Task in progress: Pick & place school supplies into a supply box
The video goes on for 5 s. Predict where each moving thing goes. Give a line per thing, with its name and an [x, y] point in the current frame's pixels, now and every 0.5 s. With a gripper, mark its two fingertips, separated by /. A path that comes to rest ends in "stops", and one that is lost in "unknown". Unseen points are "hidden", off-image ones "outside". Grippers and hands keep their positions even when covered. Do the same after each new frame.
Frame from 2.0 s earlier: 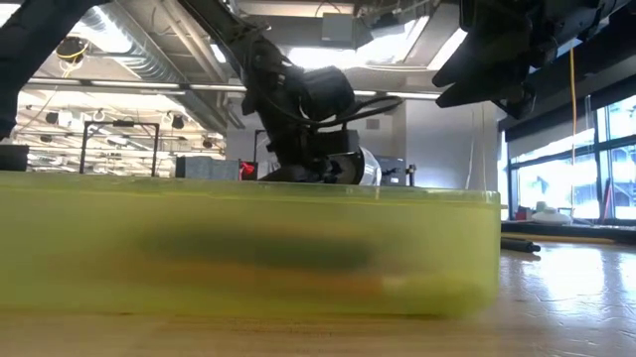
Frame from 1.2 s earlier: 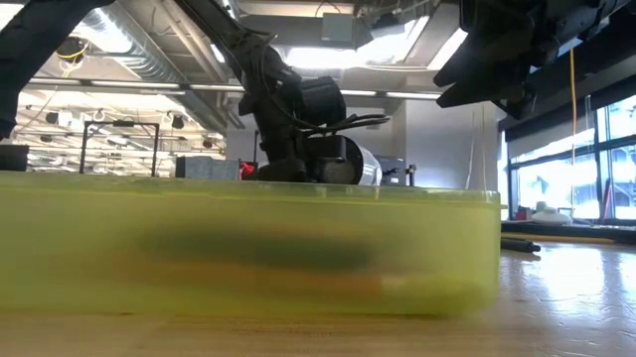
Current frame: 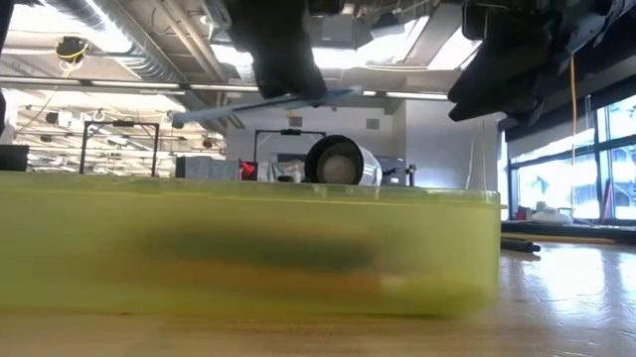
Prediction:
light blue pen: [266, 105] [238, 119] [204, 220] [197, 251] stops
black pen: [482, 243] [482, 243] [482, 243] [482, 243] [482, 243] [482, 243] [482, 243] [482, 243] [482, 243] [479, 230] [439, 142]
robot's left gripper: [322, 101]/[322, 100] [333, 114]/[334, 113] [316, 203]/[317, 201] [313, 207]/[318, 195] [315, 81]/[314, 54] [329, 72]/[334, 61] [330, 69]/[333, 58] [323, 52]/[324, 36] [322, 48]/[324, 31] [322, 49]/[323, 33] [286, 97]/[287, 85]
robot's right gripper: [448, 101]/[449, 116] [460, 118]/[461, 131] [467, 123]/[467, 135] [470, 128]/[471, 140] [475, 144]/[477, 154] [479, 168]/[487, 175] [489, 174]/[502, 183] [491, 211]/[509, 216] [504, 256]/[516, 256] [516, 248]/[518, 248] [478, 159]/[479, 161]

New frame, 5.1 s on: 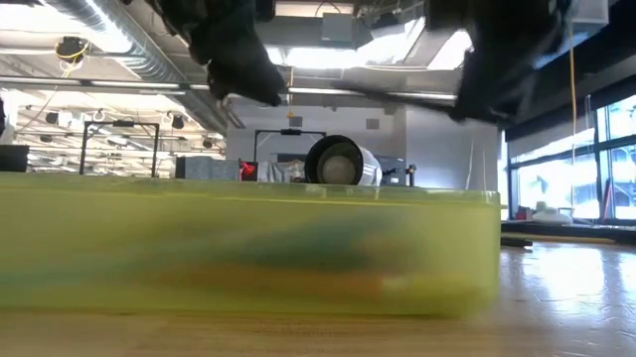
light blue pen: [197, 256] [197, 256] [197, 267] [197, 286] stops
black pen: [419, 102] [316, 144] [278, 210] [287, 242] [288, 248] stops
robot's left gripper: [281, 102]/[283, 89] [261, 44]/[263, 27] [260, 40]/[261, 20] [258, 38]/[258, 19] [259, 36]/[260, 17] [268, 57]/[270, 44] [270, 76]/[272, 66] stops
robot's right gripper: [456, 115]/[455, 118] [363, 164]/[362, 167] [363, 250]/[362, 252] [371, 162]/[364, 180] [436, 73]/[438, 87] [424, 124]/[432, 130] [408, 155]/[416, 158] [372, 194]/[378, 194] [363, 221]/[369, 220] [365, 235]/[370, 235] [373, 236]/[376, 235]

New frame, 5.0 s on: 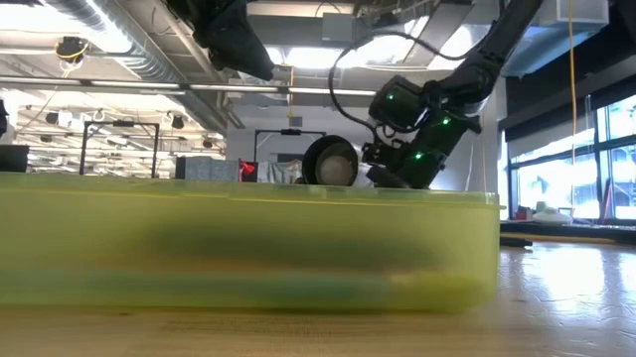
light blue pen: [197, 290] [197, 290] [197, 290] [197, 290] [208, 289] [217, 291] stops
black pen: [288, 248] [288, 248] [288, 248] [288, 248] [299, 248] [306, 249] stops
yellow pen: hidden [358, 175] [346, 81] [292, 159] [273, 212] hidden hidden hidden hidden hidden hidden
robot's left gripper: [272, 77]/[273, 70] [270, 77]/[272, 67] [271, 78]/[273, 68] [270, 78]/[274, 67] [268, 80]/[272, 69] [267, 80]/[270, 68] [255, 91]/[258, 80] [254, 92]/[257, 82] [265, 82]/[269, 71] [253, 44]/[254, 32] [217, 41]/[213, 24]
robot's right gripper: [373, 236]/[376, 235] [388, 176]/[389, 178] [393, 94]/[391, 105] [342, 146]/[341, 157] [366, 228]/[364, 231] [366, 212]/[359, 220] [400, 92]/[395, 106] [474, 140]/[485, 144] [485, 205]/[498, 206] [488, 236]/[500, 233] [491, 245]/[499, 243]

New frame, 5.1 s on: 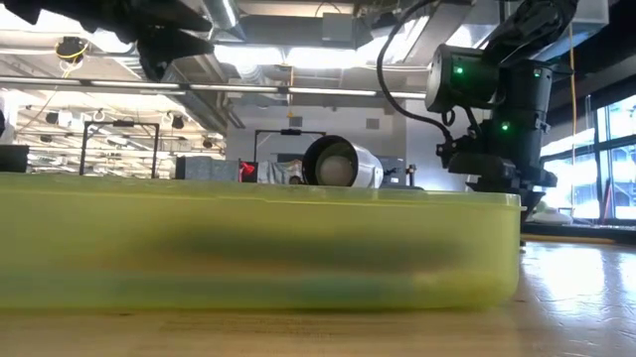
black pen: [473, 239] hidden [380, 33] [362, 45] [344, 101] [334, 183] [326, 248] stops
robot's left gripper: [214, 46]/[212, 29] [214, 52]/[211, 35] [214, 52]/[211, 36] [214, 52]/[211, 35] [214, 52]/[211, 36] [214, 52]/[211, 36] [214, 52]/[211, 35] [214, 52]/[211, 35] [217, 56]/[215, 44] stops
robot's right gripper: [491, 245]/[498, 244] [495, 233]/[496, 233] [427, 115]/[427, 118] [385, 53]/[384, 58] [383, 146]/[380, 151] [416, 224]/[412, 227] [416, 158]/[398, 184] [457, 105]/[458, 112] [468, 172]/[476, 172] [476, 214]/[479, 213] [474, 240]/[477, 239]

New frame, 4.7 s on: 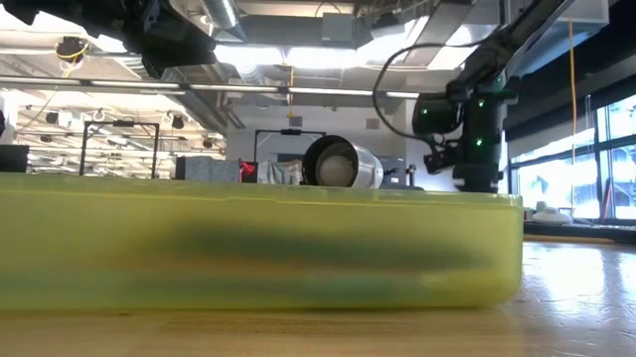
light blue pen: [222, 291] [222, 291] [222, 291] [222, 291] [222, 291] [222, 291] [222, 291] [222, 291] [222, 291] [239, 287] [266, 283]
black pen: [313, 249] [313, 249] [313, 249] [313, 249] [313, 249] [313, 249] [313, 249] [313, 249] [313, 249] [331, 247] [358, 245]
black pen: [326, 248] [326, 248] [326, 248] [326, 248] [326, 248] [326, 248] [326, 248] [326, 248] [326, 248] [341, 246] [364, 243]
yellow wooden pencil: [550, 238] [550, 238] [550, 238] [551, 239] [552, 239] [553, 240] [546, 226] [426, 118] [345, 115] [305, 154] [303, 185]
robot's right gripper: [471, 228]/[473, 226] [477, 242]/[479, 241] [475, 243]/[475, 243] [479, 244]/[479, 244] [478, 237]/[479, 237] [473, 236]/[473, 236] [464, 223]/[464, 224] [348, 86]/[348, 87] outside/[238, 3] [208, 93]/[209, 96] [203, 144]/[204, 147]

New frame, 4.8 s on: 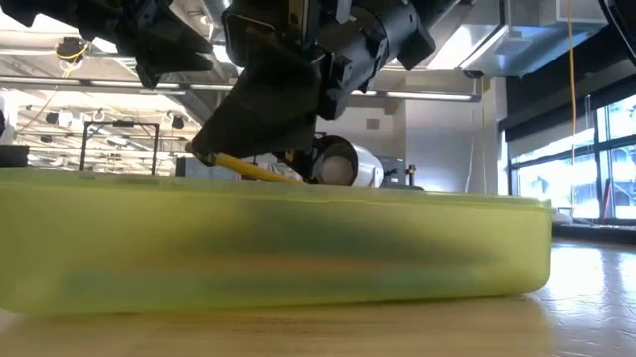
translucent green supply box: [264, 244] [264, 245] [264, 245] [264, 246] [264, 246] [264, 246] [287, 246] [310, 246] stops
light blue pen: [266, 283] [266, 283] [266, 284] [266, 285] [266, 285] [266, 285] [274, 284] [282, 284] stops
black pen: [358, 245] [358, 246] [358, 246] [358, 247] [358, 247] [358, 247] [368, 247] [379, 248] stops
black pen: [364, 243] [364, 244] [364, 244] [364, 245] [364, 245] [364, 245] [375, 246] [387, 247] stops
robot's left gripper: [213, 65]/[212, 51] [213, 64]/[211, 50] [223, 0]/outside outside outside outside [113, 224]/[104, 228] [110, 235]/[101, 241] [81, 186]/[77, 192] [113, 190]/[108, 195] [142, 198]/[135, 199]
robot's right gripper: [205, 145]/[206, 148] [199, 130]/[203, 148] [319, 24]/[311, 53] [440, 116]/[433, 133] [457, 198]/[448, 207] [466, 244]/[454, 248] [494, 245]/[475, 254] [523, 260]/[500, 266] [522, 262]/[505, 262] [494, 236]/[481, 242] [514, 253]/[500, 257]

